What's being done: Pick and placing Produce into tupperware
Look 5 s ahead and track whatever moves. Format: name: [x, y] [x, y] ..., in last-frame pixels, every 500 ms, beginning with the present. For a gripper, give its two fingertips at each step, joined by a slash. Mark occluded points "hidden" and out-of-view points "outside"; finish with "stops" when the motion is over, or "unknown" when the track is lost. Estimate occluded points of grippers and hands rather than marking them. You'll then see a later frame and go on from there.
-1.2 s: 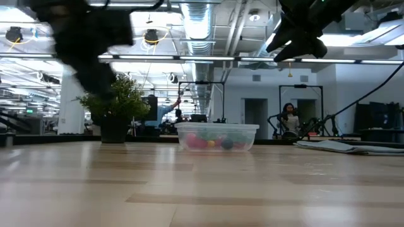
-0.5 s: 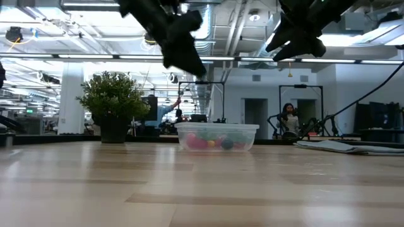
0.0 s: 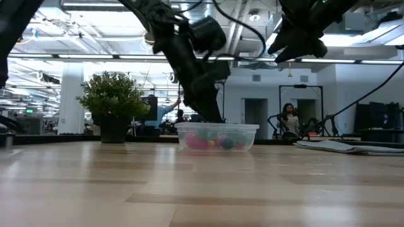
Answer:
dark green toy produce: [217, 132] [217, 139] stops
robot's left gripper: [217, 124]/[219, 124] [217, 127]/[220, 127] [218, 77]/[223, 74] outside [116, 14]/[117, 4] [105, 37]/[106, 29] [108, 58]/[110, 51] [110, 67]/[113, 60] stops
robot's right gripper: [268, 53]/[276, 62] [269, 54]/[276, 63] [272, 33]/[278, 44] [308, 1]/[309, 15] [310, 15]/[312, 28] [315, 35]/[316, 47] [310, 56]/[311, 67] stops

